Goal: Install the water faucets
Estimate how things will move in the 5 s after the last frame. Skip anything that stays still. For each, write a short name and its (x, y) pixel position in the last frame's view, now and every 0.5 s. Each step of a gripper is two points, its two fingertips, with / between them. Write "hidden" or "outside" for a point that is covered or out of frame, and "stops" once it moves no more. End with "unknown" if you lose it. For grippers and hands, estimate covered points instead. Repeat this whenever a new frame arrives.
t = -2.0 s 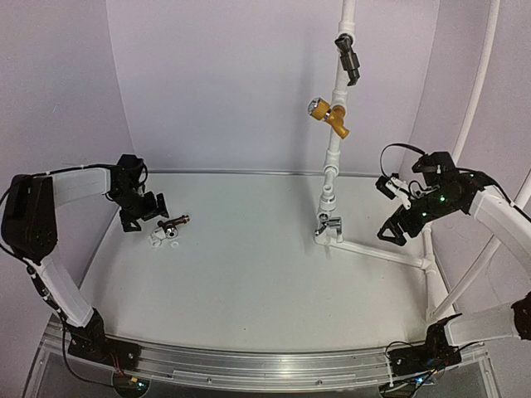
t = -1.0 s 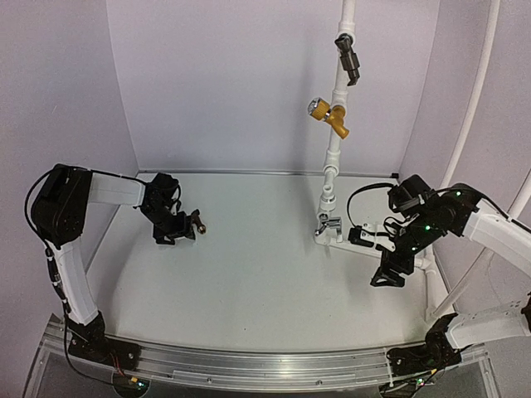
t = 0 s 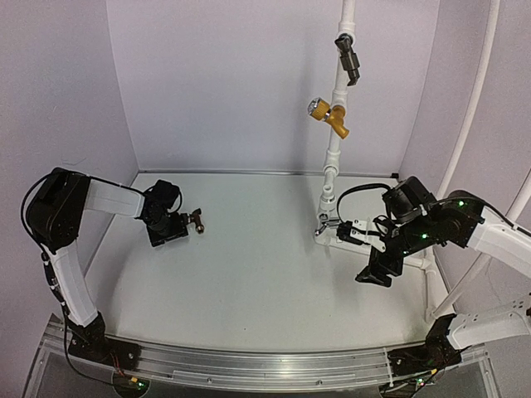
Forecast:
white pipe elbow fitting: hidden hidden hidden hidden hidden hidden (180, 233) (181, 263) (183, 282) stops
left gripper: (164, 244)/(187, 235) (165, 239)/(189, 230) (163, 238)/(184, 233) (162, 240)/(179, 236) (161, 239)/(180, 236) (163, 236)/(181, 233) (176, 236)/(191, 235) (173, 263)/(190, 270) (175, 283)/(191, 293) (176, 284)/(194, 297) (169, 254)/(195, 265)

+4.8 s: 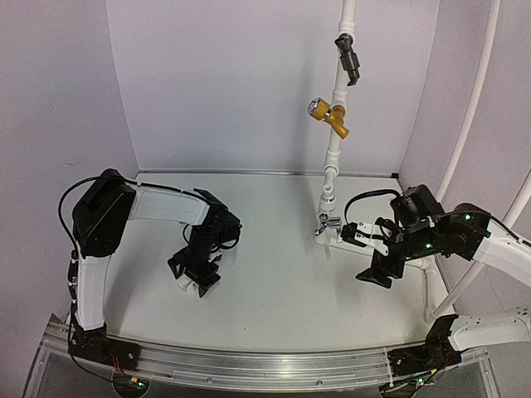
brown faucet with chrome knob: hidden (192, 220) (192, 220) (192, 220) (192, 221) (192, 224) (196, 218) (216, 239) (249, 252) (275, 262) (291, 268)
left gripper: (177, 279)/(201, 298) (158, 218)/(187, 217) (170, 225)/(192, 223) (183, 232)/(198, 230) (187, 233)/(199, 231) (188, 232)/(198, 231) (191, 229)/(201, 226) (211, 255)/(220, 250) (246, 270)/(251, 265) (271, 282)/(274, 276) (285, 289)/(287, 281)
right gripper: (356, 278)/(358, 275) (356, 278)/(358, 275) (356, 274)/(358, 271) (356, 270)/(358, 267) (355, 270)/(358, 267) (354, 272)/(357, 268) (355, 253)/(358, 232) (342, 246)/(346, 213) (358, 227)/(360, 188) (367, 223)/(365, 177) (356, 238)/(349, 193)

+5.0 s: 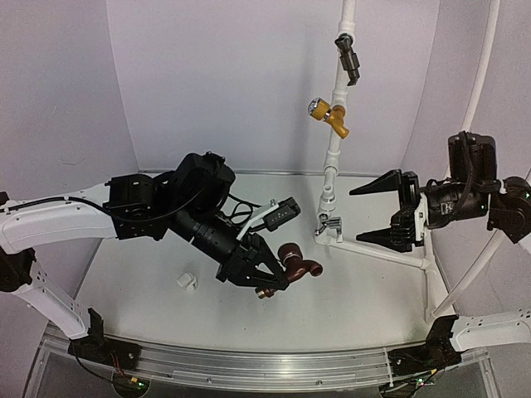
brown faucet with chrome knob: (291, 268) (293, 266) (295, 265) (296, 267) (300, 260) (311, 246) (318, 242) (320, 242) (320, 242) (321, 238) (323, 214)
white pipe elbow fitting: (187, 282) (187, 282) (187, 282) (187, 282) (187, 282) (187, 282) (187, 282) (187, 282) (187, 282) (188, 267) (205, 199)
left gripper: (285, 289)/(287, 281) (286, 285)/(289, 278) (288, 281)/(291, 274) (288, 283)/(291, 276) (283, 276)/(283, 263) (239, 255)/(247, 243) (184, 257)/(209, 258) (172, 273)/(201, 281) (176, 281)/(199, 289) (183, 268)/(198, 275) (219, 204)/(214, 197)
right gripper: (356, 238)/(349, 193) (330, 260)/(320, 225) (305, 282)/(290, 257) (295, 283)/(286, 264) (296, 272)/(290, 255) (308, 256)/(305, 237) (315, 250)/(314, 232) (317, 250)/(315, 232) (318, 251)/(316, 233) (318, 246)/(317, 229) (319, 221)/(319, 203)

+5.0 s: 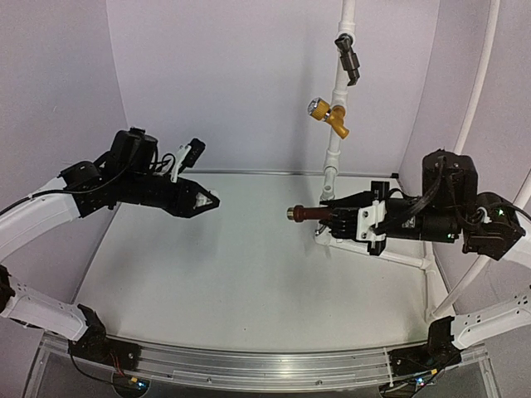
brown faucet with chrome knob: (323, 214) (326, 183) (316, 172) (297, 178) (290, 183) (288, 187) (286, 190) (284, 190) (282, 191) stops
white pipe elbow fitting: (205, 199) (215, 184) (220, 180) (223, 188) (226, 195) (226, 193) (226, 191) (224, 191) (222, 191) (220, 192) (225, 197)
left gripper: (219, 204)/(214, 197) (226, 187)/(231, 187) (230, 182)/(240, 186) (233, 188)/(244, 195) (237, 196)/(248, 203) (237, 194)/(247, 201) (237, 193)/(246, 200) (236, 194)/(243, 196) (235, 196)/(236, 188) (234, 199)/(231, 182) (240, 207)/(237, 185)
right gripper: (319, 221)/(319, 203) (319, 193)/(322, 174) (309, 184)/(310, 165) (291, 192)/(288, 174) (286, 199)/(280, 182) (285, 203)/(279, 185) (284, 205)/(277, 186) (281, 204)/(275, 184) (276, 203)/(274, 182) (272, 201)/(273, 179) (272, 200)/(273, 178)

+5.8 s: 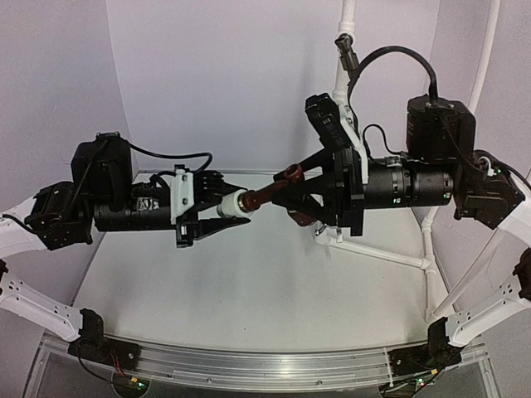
brown faucet with chrome knob: (282, 196) (278, 194) (271, 196) (277, 211) (288, 231) (289, 234) (290, 234) (290, 231) (291, 229) (288, 232) (287, 240)
white pipe elbow fitting: (232, 205) (231, 206) (226, 218) (228, 233) (232, 246) (232, 246) (234, 246) (237, 242) (238, 244) (233, 245) (233, 248)
left gripper: (251, 221)/(247, 190) (249, 220)/(240, 192) (242, 227)/(232, 205) (242, 237)/(235, 221) (245, 249)/(241, 233) (242, 250)/(241, 234) (245, 250)/(245, 234) (249, 246)/(247, 229) (251, 253)/(247, 226) (244, 255)/(241, 226) (244, 258)/(242, 230)
right gripper: (271, 199)/(274, 177) (269, 201)/(275, 163) (301, 217)/(308, 147) (322, 241)/(320, 168) (307, 263)/(294, 203) (294, 264)/(280, 210) (292, 257)/(278, 216) (284, 245)/(278, 214) (281, 255)/(276, 212) (293, 260)/(285, 207) (295, 250)/(286, 223)

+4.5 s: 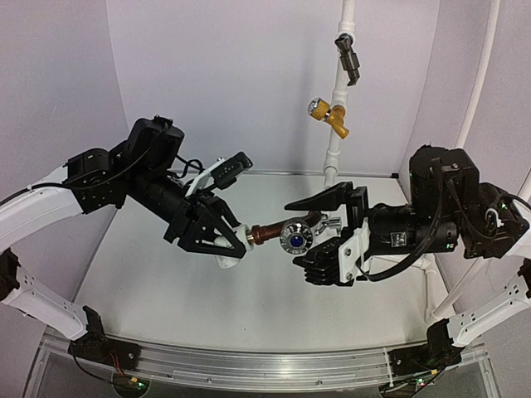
brown faucet with chrome knob: (288, 232) (287, 240) (285, 239) (284, 234) (283, 223) (283, 219) (287, 206) (299, 205) (317, 215) (317, 224) (316, 232)
white pipe elbow fitting: (233, 245) (233, 248) (233, 246) (245, 238) (246, 230) (245, 227) (246, 216) (256, 206) (272, 198) (266, 203) (260, 208)
left gripper: (244, 255)/(241, 226) (244, 258)/(242, 230) (246, 259)/(242, 227) (259, 254)/(252, 223) (260, 244)/(248, 215) (259, 239)/(248, 212) (258, 210)/(253, 217) (242, 186)/(247, 221) (216, 180)/(227, 214) (235, 201)/(238, 210) (254, 221)/(249, 206)
right gripper: (293, 260)/(285, 207) (295, 250)/(286, 223) (294, 247)/(287, 223) (288, 241)/(287, 222) (284, 233)/(285, 213) (281, 229)/(283, 209) (282, 219)/(286, 199) (295, 215)/(295, 195) (314, 215)/(309, 196) (308, 222)/(306, 205) (302, 229)/(303, 212)

